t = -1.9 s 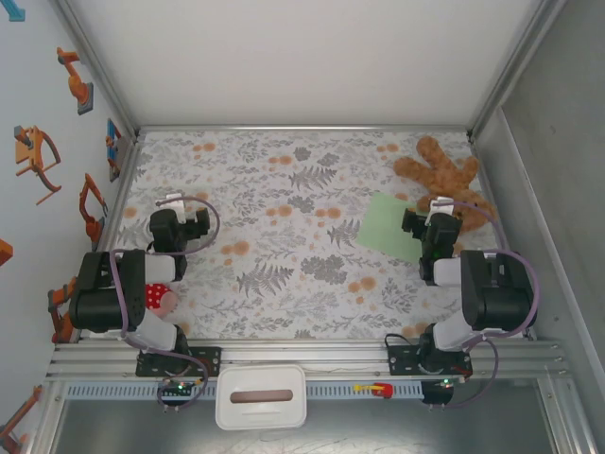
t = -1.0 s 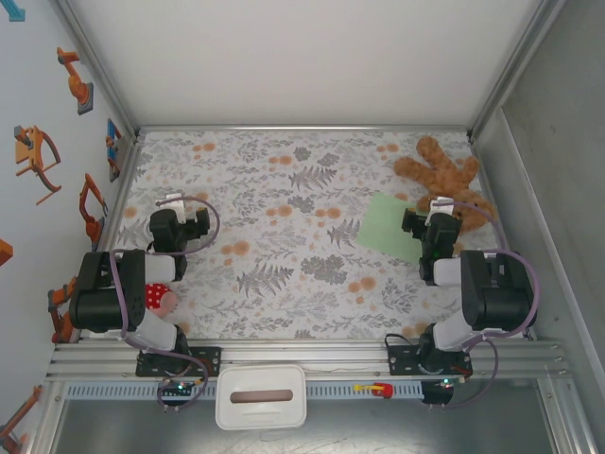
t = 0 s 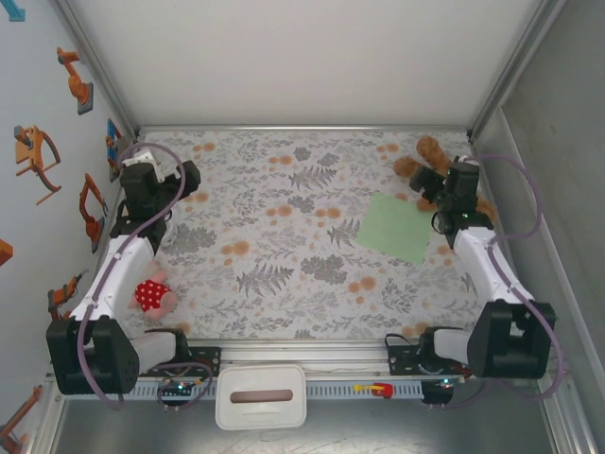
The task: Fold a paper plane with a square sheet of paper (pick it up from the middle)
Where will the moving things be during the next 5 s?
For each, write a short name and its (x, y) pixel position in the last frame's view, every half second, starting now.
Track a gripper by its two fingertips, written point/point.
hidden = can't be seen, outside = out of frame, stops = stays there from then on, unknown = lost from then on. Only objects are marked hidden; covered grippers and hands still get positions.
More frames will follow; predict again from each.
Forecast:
light green square paper: (395, 228) (395, 228) (395, 228) (363, 221) (306, 232) (306, 232) (306, 232) (306, 230) (303, 227) (298, 225) (297, 220)
robot's left gripper: (160, 180)/(190, 168) (215, 204)/(237, 190) (233, 210)/(252, 194) (236, 218)/(255, 200) (237, 217)/(254, 201) (272, 222)/(291, 207) (278, 232)/(298, 218) (280, 232)/(299, 219) (280, 231)/(301, 216) (281, 232)/(301, 220) (285, 227)/(297, 221)
robot's right gripper: (422, 174)/(450, 191) (391, 202)/(410, 221) (381, 206)/(400, 224) (341, 207)/(362, 221) (288, 216)/(308, 227) (324, 211)/(338, 217) (328, 224)/(336, 226) (327, 228)/(333, 230) (317, 225)/(322, 228) (305, 224)/(309, 227) (303, 226)/(307, 229)

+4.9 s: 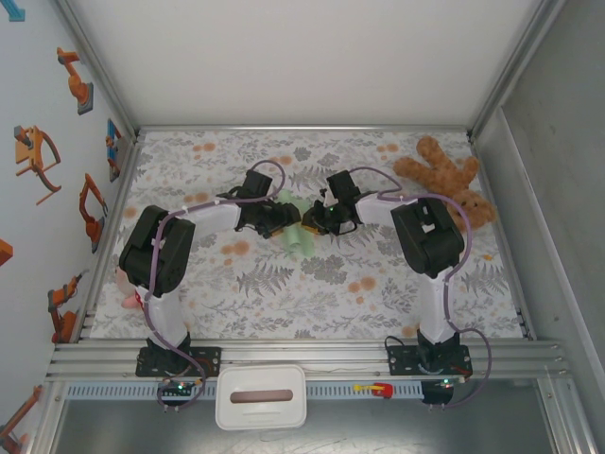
light green square paper: (297, 224) (296, 203) (295, 182) (294, 165) (295, 172) (299, 179) (302, 194) (306, 212) (309, 229) (312, 228) (315, 226)
robot's left gripper: (284, 229)/(299, 222) (285, 214)/(292, 212) (283, 179)/(287, 176) (290, 167)/(292, 163) (285, 178)/(287, 173) (278, 188)/(286, 175) (231, 207)/(255, 191) (230, 225)/(253, 209) (246, 238)/(268, 223) (269, 230)/(287, 220) (289, 223)/(303, 215)
robot's right gripper: (302, 226)/(305, 228) (325, 198)/(331, 203) (313, 169)/(321, 181) (306, 167)/(310, 178) (309, 166)/(310, 172) (317, 173)/(317, 173) (351, 180)/(351, 180) (306, 205)/(306, 205) (298, 225)/(299, 225) (306, 218)/(306, 218) (317, 221)/(317, 221)

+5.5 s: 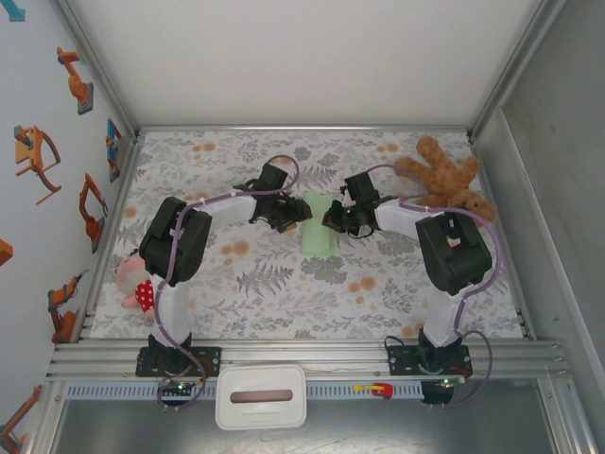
robot's right gripper: (324, 223)/(324, 223) (324, 223)/(324, 224) (336, 218)/(340, 220) (344, 219)/(348, 221) (344, 220)/(347, 221) (343, 220)/(346, 221) (338, 220)/(340, 221) (332, 221)/(334, 222) (330, 228)/(330, 228) stops

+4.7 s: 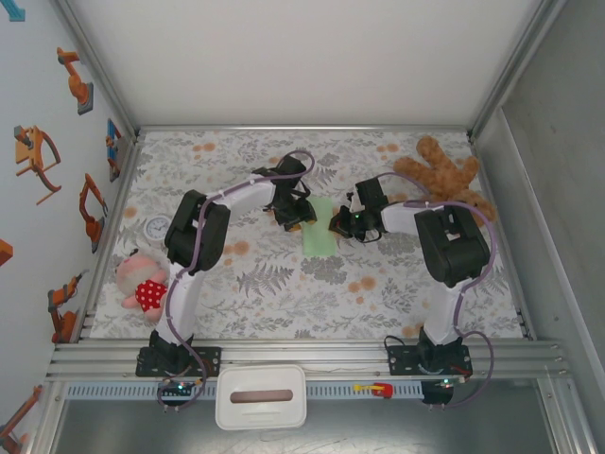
robot's left gripper: (300, 229)/(312, 225) (292, 214)/(308, 210) (316, 219)/(320, 217) (319, 227)/(322, 226) (320, 229)/(322, 228) (291, 230)/(294, 229) (317, 222)/(320, 221) (302, 216)/(304, 215) (294, 212)/(296, 211) (311, 223)/(313, 222) (291, 213)/(294, 212)

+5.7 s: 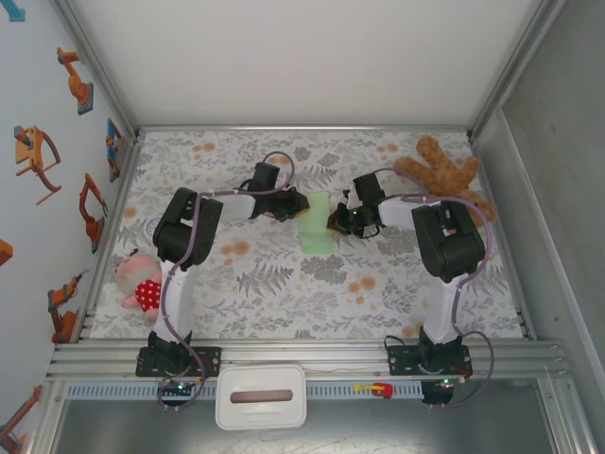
robot's left gripper: (308, 209)/(310, 208) (289, 194)/(291, 192) (313, 201)/(315, 199) (307, 203)/(310, 202) (297, 191)/(299, 190) (293, 195)/(295, 193) (314, 225)/(316, 224) (304, 236)/(306, 235) (297, 236)/(299, 235) (307, 244)/(310, 243) (298, 245)/(301, 244)

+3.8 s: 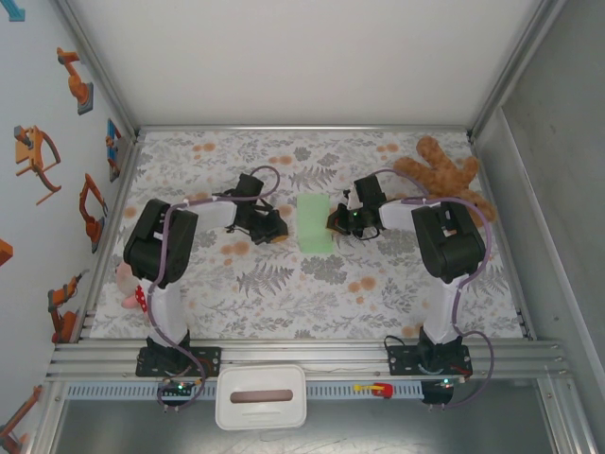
light green square paper: (314, 224) (314, 224) (314, 224) (314, 224) (312, 225) (306, 227) (304, 230) stops
robot's left gripper: (287, 237)/(289, 236) (310, 238)/(313, 237) (295, 250)/(297, 249) (316, 239)/(319, 239) (302, 257)/(304, 256) (284, 243)/(292, 240) (293, 234)/(300, 229) (294, 234)/(301, 229) (293, 235)/(299, 229) (297, 230)/(303, 225) (293, 229)/(298, 225)
robot's right gripper: (329, 232)/(329, 232) (328, 232)/(329, 232) (328, 232)/(329, 232) (328, 232)/(329, 232) (329, 232)/(329, 232) (321, 230)/(321, 230) (319, 226)/(325, 228) (327, 248)/(337, 254) (320, 251)/(328, 256) stops

